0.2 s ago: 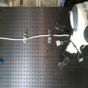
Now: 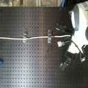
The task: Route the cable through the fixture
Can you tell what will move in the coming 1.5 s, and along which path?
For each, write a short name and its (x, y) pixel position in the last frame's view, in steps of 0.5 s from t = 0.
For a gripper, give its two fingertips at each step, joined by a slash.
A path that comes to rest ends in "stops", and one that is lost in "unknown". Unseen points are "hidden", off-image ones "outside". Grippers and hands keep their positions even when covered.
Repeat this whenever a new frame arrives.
robot's right gripper: (71, 38)/(71, 37) (72, 40)/(73, 39) (72, 40)/(72, 39) (71, 38)/(72, 38)

